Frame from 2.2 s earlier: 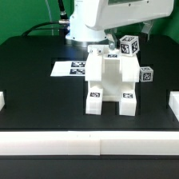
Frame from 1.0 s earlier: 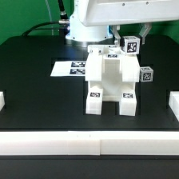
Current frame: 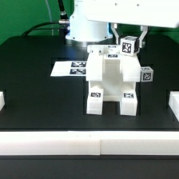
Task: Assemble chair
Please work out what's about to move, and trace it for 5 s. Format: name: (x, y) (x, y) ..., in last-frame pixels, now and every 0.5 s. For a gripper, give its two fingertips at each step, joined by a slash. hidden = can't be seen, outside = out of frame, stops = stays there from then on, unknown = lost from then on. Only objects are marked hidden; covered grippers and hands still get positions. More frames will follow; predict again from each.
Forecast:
gripper: (125, 45)/(137, 46) (127, 44)/(137, 47) (119, 43)/(148, 46) (116, 45)/(148, 45) (117, 47)/(146, 43) (121, 47)/(141, 43) (125, 46)/(137, 44) (123, 45)/(138, 45) (123, 45)/(136, 46) (125, 45)/(137, 47) (118, 45)/(148, 47)

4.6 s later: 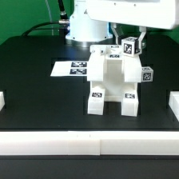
gripper: (123, 44)/(139, 47) (117, 45)/(148, 47) (118, 46)/(150, 45) (120, 48)/(147, 44) (121, 49)/(145, 43) (127, 47)/(138, 45) (127, 46)/(141, 46) (127, 46)/(141, 47) (125, 45)/(144, 48) (119, 46)/(151, 47) (118, 48)/(149, 45)

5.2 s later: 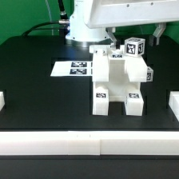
gripper: (120, 49)/(149, 45) (124, 51)/(147, 45) (129, 49)/(140, 46) (127, 49)/(139, 47) (126, 48)/(140, 48) (128, 48)/(142, 49) (124, 47)/(149, 49) (122, 48)/(154, 47) (123, 50)/(151, 46) (125, 52)/(147, 45) (128, 51)/(141, 46)

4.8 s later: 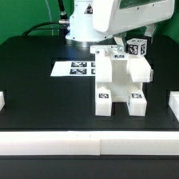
white toy chair: (119, 77) (119, 77) (118, 77) (118, 77) (119, 77) (119, 77) (119, 77) (119, 77) (119, 77) (119, 77) (116, 77)
gripper: (126, 52)/(144, 45) (130, 50)/(140, 47) (128, 49)/(141, 48) (129, 48)/(143, 49) (126, 48)/(148, 50) (123, 49)/(155, 49) (123, 50)/(153, 47) (125, 52)/(148, 46) (126, 53)/(144, 46) (131, 51)/(139, 48) (126, 50)/(139, 49)

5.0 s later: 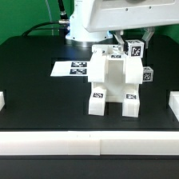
gripper: (126, 50)/(139, 49) (127, 49)/(142, 50) (129, 49)/(143, 50) (122, 48)/(153, 50) (122, 50)/(152, 48) (123, 52)/(148, 47) (124, 53)/(141, 46) (128, 51)/(136, 48) (127, 51)/(138, 49) (127, 50)/(141, 50) (129, 49)/(143, 50)

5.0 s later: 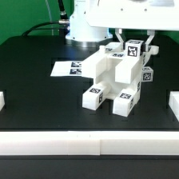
white tagged cube nut: (135, 49) (135, 49) (135, 49) (135, 49) (135, 49) (135, 49) (135, 49) (135, 49) (133, 50) (128, 54) (125, 57)
white toy chair: (116, 75) (117, 75) (117, 74) (117, 74) (117, 74) (117, 74) (117, 74) (117, 75) (115, 76) (110, 81) (106, 86)
gripper: (129, 49)/(143, 50) (126, 49)/(148, 51) (126, 38)/(156, 40) (130, 30)/(160, 31) (138, 29)/(166, 30) (138, 30)/(166, 31) (147, 31)/(174, 32) (146, 45)/(171, 48) (140, 49)/(166, 52) (130, 50)/(157, 53) (123, 52)/(151, 54)

